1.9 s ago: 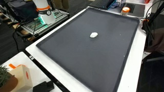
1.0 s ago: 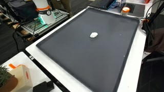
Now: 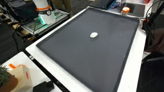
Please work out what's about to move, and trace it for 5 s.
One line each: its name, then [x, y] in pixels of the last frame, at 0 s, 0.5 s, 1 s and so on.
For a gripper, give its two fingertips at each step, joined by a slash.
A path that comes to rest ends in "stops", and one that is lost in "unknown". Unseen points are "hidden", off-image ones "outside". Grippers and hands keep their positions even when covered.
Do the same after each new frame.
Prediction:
gripper: [79, 0]/outside [85, 5]/[93, 1] [85, 6]/[93, 1] [86, 9]/[94, 4] [88, 11]/[97, 7] [96, 15]/[106, 11] [98, 22]/[107, 18] [100, 28]/[109, 23] [100, 25]/[109, 20] [98, 24]/[108, 17] [97, 28]/[108, 21]

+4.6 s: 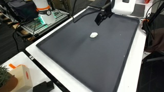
gripper: [98, 24]/[108, 17] [97, 30]/[108, 23] [96, 32]/[107, 26] [93, 38]/[103, 33] [94, 41]/[103, 35] [94, 40]/[102, 35] [94, 39]/[102, 34] [93, 38]/[101, 34] [93, 37]/[101, 32] [92, 37]/[100, 32] [96, 30]/[105, 27]

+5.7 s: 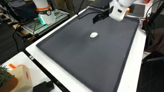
gripper: [94, 23]/[102, 19] [94, 24]/[102, 20] [96, 21]/[104, 16] [96, 20]/[104, 15] [94, 19]/[103, 14] [90, 15]/[98, 10] [91, 16]/[99, 11] [88, 18]/[96, 13] [88, 17]/[97, 13] [89, 21]/[97, 17] [90, 24]/[98, 18]

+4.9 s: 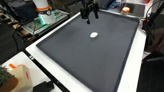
gripper: [89, 24]/[97, 19] [90, 24]/[98, 18] [92, 23]/[99, 17] [91, 26]/[97, 21] [91, 29]/[96, 23] [92, 30]/[97, 24] [92, 34]/[96, 28] [93, 34]/[96, 28] [96, 32]/[97, 26] [96, 34]/[97, 28] [96, 34]/[97, 28]

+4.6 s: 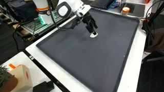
gripper: [96, 34]/[97, 28] [95, 34]/[96, 28] [94, 34]/[96, 28] [96, 31]/[97, 25] [96, 22]/[97, 17] [99, 11]/[101, 6] [103, 5]/outside [97, 7]/[101, 1] outside outside outside

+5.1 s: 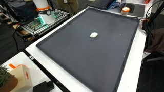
wooden rolling pin: hidden hidden [86, 4] [86, 3] [87, 2] [87, 1] [87, 1] [86, 1] stops

